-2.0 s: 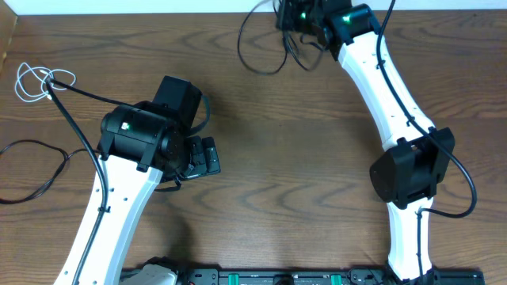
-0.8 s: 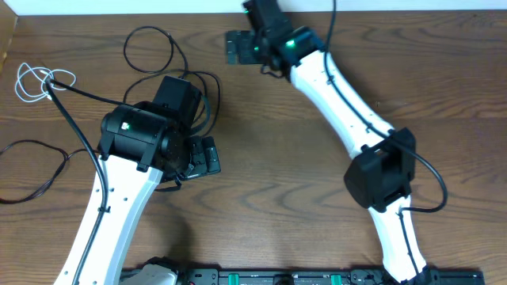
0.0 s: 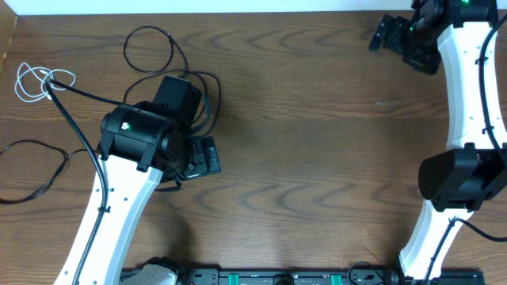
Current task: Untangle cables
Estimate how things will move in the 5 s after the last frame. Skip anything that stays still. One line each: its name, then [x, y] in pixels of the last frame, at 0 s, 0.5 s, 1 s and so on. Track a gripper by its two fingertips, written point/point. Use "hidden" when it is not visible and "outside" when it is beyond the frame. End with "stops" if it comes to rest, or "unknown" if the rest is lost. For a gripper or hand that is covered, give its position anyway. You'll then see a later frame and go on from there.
long black cable: [170, 87] [170, 87] [170, 87] [170, 87] [169, 87] [165, 86] [157, 85] stops
left gripper: [179, 160]/[189, 158] [182, 153]/[192, 150] [193, 101]/[204, 101] [198, 89]/[212, 89] [193, 95]/[206, 97] [189, 91]/[198, 93] [178, 78]/[185, 79] [166, 64]/[195, 62] [152, 84]/[218, 79] [136, 152]/[214, 146] [112, 226]/[181, 218]
right gripper: [372, 50]/[415, 66] [419, 69]/[457, 82] stops

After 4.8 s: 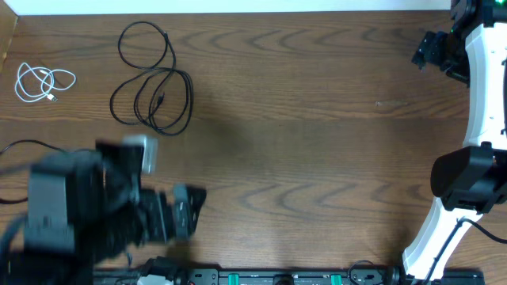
left gripper: [127, 199]/[206, 192] [89, 265]/[143, 256] [89, 267]/[143, 258] [89, 268]/[143, 259] [101, 257]/[155, 252] [118, 239]/[172, 241] [114, 237]/[168, 237] [110, 235]/[165, 234] [110, 212]/[168, 210] [111, 186]/[168, 182] [112, 175]/[165, 168]

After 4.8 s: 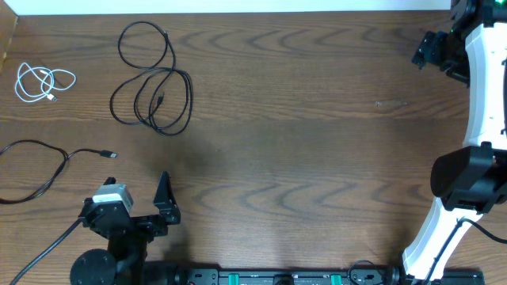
left gripper: [111, 177]/[165, 171] [114, 171]/[164, 164] [117, 164]/[164, 156] [120, 159]/[165, 151] [125, 161]/[168, 153] [129, 163]/[171, 154] [135, 162]/[178, 156] [142, 159]/[186, 158] [150, 157]/[194, 160] [147, 158]/[192, 159] [145, 158]/[189, 158]

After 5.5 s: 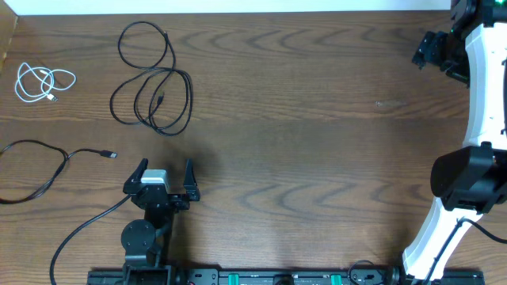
right gripper: [419, 69]/[457, 82] [419, 69]/[457, 82] [419, 69]/[457, 82] [417, 69]/[455, 82] [414, 68]/[453, 82] [413, 62]/[457, 77] [412, 51]/[466, 70] [411, 62]/[466, 64] [404, 101]/[462, 101] [399, 131]/[458, 130] [396, 143]/[455, 139]

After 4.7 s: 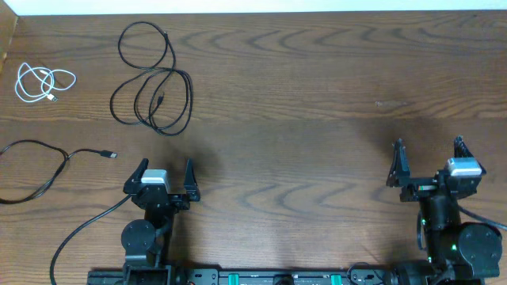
right gripper: [399, 139]/[459, 136] [394, 146]/[453, 142] [389, 151]/[447, 146] [385, 153]/[440, 149] [387, 152]/[441, 151] [389, 152]/[441, 153] [386, 154]/[437, 155] stops

